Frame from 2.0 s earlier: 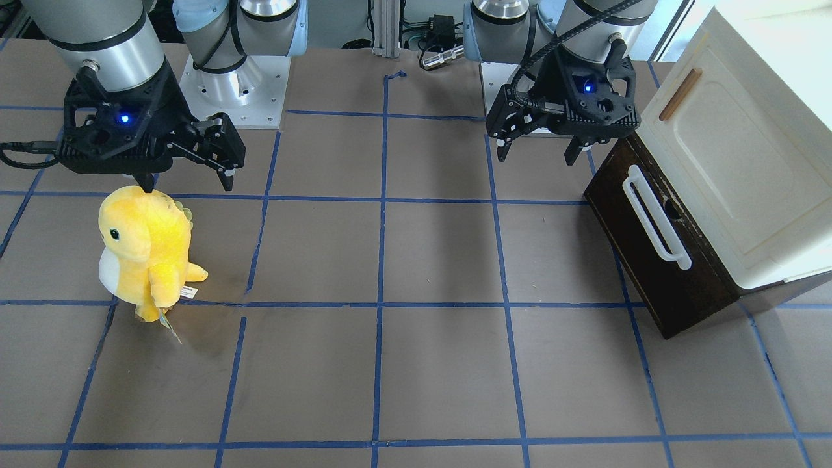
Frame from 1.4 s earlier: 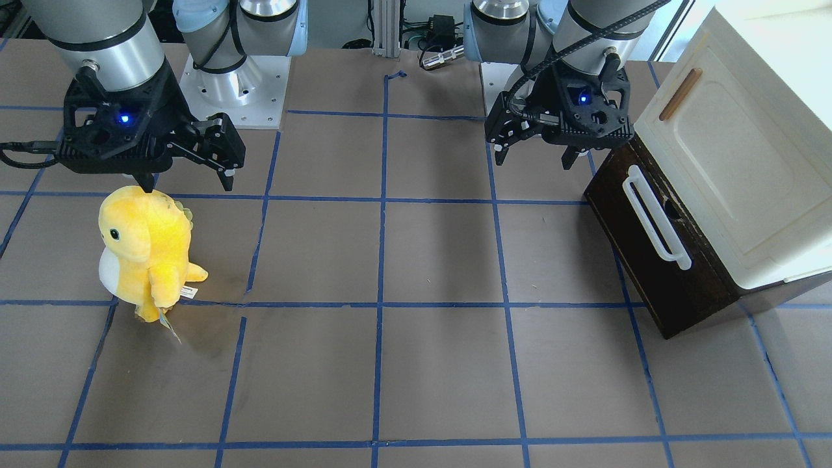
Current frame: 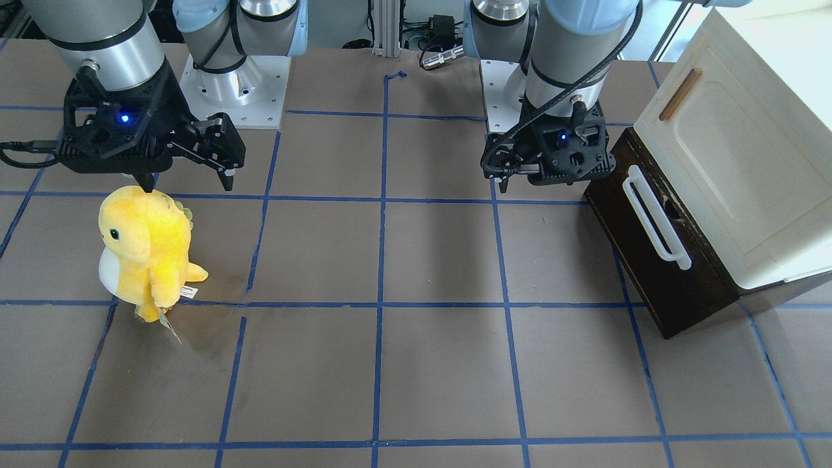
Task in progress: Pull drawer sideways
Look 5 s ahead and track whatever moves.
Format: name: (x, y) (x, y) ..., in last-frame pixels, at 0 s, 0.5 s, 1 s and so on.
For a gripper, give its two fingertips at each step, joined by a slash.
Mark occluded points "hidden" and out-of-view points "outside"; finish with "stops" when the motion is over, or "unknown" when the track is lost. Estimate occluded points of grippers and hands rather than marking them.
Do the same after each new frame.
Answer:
robot's left gripper: (564, 180)/(505, 188) (614, 207)/(557, 221) (632, 207)/(586, 224) (647, 208)/(604, 227) (662, 211)/(620, 228) (661, 216)/(627, 229) (659, 215)/(629, 225) (661, 210)/(634, 219) (658, 209)/(635, 218) (653, 211)/(644, 214) (653, 209)/(644, 212)

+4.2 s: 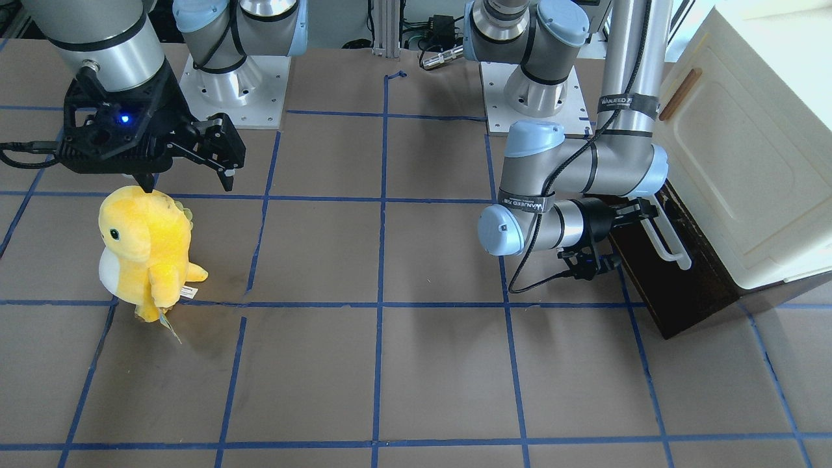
dark brown drawer with white handle: (715, 222) (715, 222) (713, 222) (712, 222) (708, 223) (703, 224) (698, 225) (694, 226) (692, 226) (686, 227) (679, 228)
robot's left gripper: (656, 210)/(638, 216) (653, 210)/(644, 214) (652, 209)/(643, 212) (651, 210)/(642, 213) (649, 212)/(640, 215) (643, 214)/(634, 217) (637, 214)/(628, 217) (634, 215)/(625, 218) (632, 216)/(623, 219) (625, 218)/(617, 221) (617, 219)/(609, 222)

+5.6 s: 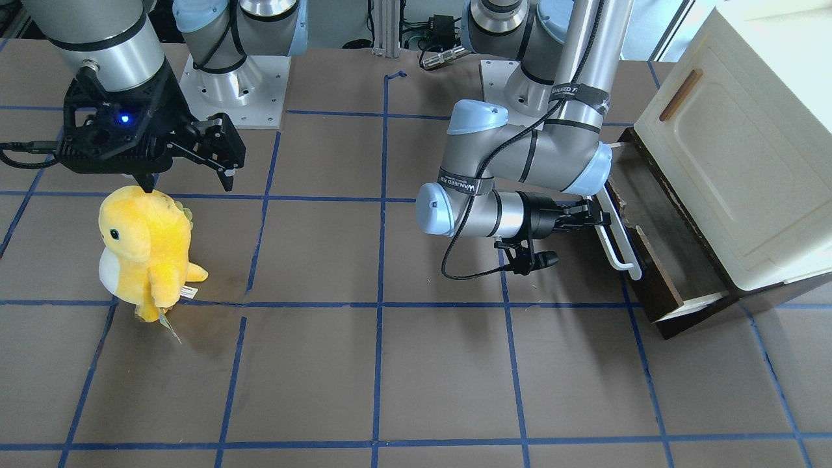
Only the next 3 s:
robot's left gripper: (609, 219)/(601, 222) (605, 218)/(597, 220) (610, 215)/(593, 221) (611, 202)/(568, 217) (594, 167)/(537, 180) (580, 151)/(519, 158) (579, 171)/(516, 173)

